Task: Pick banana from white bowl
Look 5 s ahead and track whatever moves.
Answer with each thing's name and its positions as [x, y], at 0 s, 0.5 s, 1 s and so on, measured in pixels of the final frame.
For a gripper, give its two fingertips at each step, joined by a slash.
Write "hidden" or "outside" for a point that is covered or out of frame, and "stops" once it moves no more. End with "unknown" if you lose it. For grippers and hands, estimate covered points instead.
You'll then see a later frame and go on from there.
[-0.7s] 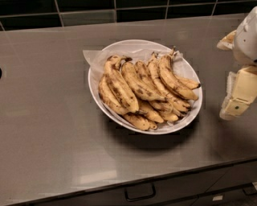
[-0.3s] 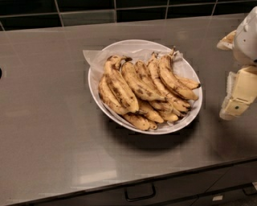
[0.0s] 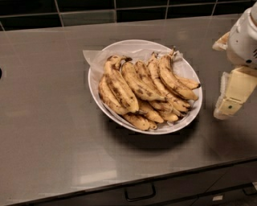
robot gripper: [219, 116]/[214, 47] [209, 114]/[206, 49] [197, 107]/[198, 49] [183, 100]/[189, 49] [167, 95]/[179, 51] [162, 90]/[172, 62] [164, 80]/[171, 68] [167, 76]/[171, 69] [164, 80]/[171, 68] [159, 86]/[170, 65] [158, 88]/[170, 65]

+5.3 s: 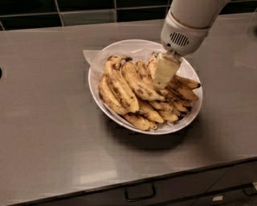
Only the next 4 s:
brown-spotted banana: [174, 79] [174, 79] [174, 79] [174, 79] [174, 79] [174, 79] [171, 76] [167, 72] [162, 67]
robot gripper: [157, 88]/[169, 66] [164, 88]/[173, 72] [165, 89]/[174, 75] [161, 92]/[173, 73] [159, 93]/[172, 72] [162, 89]/[172, 75] [162, 85]/[170, 72] [161, 80]/[168, 68] [159, 76]/[165, 63]

